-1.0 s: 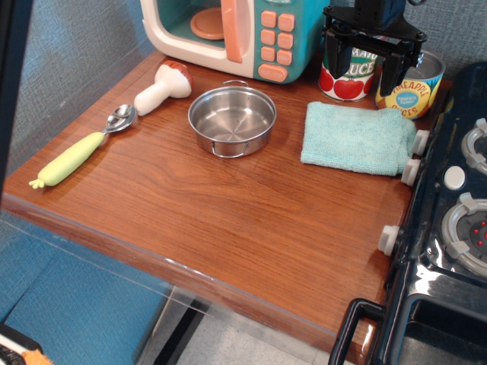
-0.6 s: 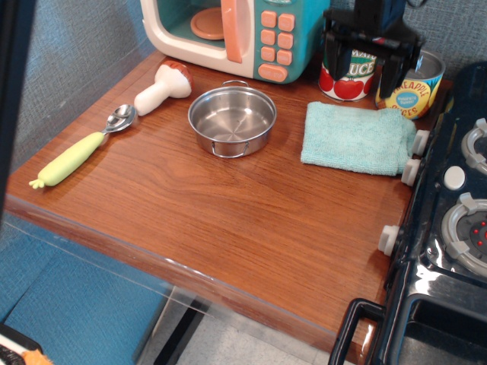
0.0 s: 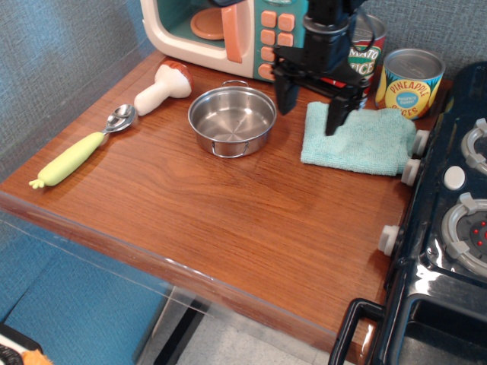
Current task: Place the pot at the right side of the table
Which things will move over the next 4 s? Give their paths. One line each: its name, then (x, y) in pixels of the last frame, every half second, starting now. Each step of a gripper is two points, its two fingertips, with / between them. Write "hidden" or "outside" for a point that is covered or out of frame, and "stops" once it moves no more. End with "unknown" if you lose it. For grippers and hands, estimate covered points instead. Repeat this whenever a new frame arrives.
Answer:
small steel pot: (232, 120) (232, 120) (232, 120) (224, 119) (216, 122) (256, 129) (261, 189) (257, 214) (258, 227)
black robot gripper: (285, 113)/(330, 135) (237, 117)/(283, 134) (231, 131)/(276, 145) (244, 136)/(264, 144) (245, 136)/(256, 142) (284, 140)/(295, 145) (288, 204)/(298, 209) (277, 226)/(295, 241) (266, 227)/(298, 257)

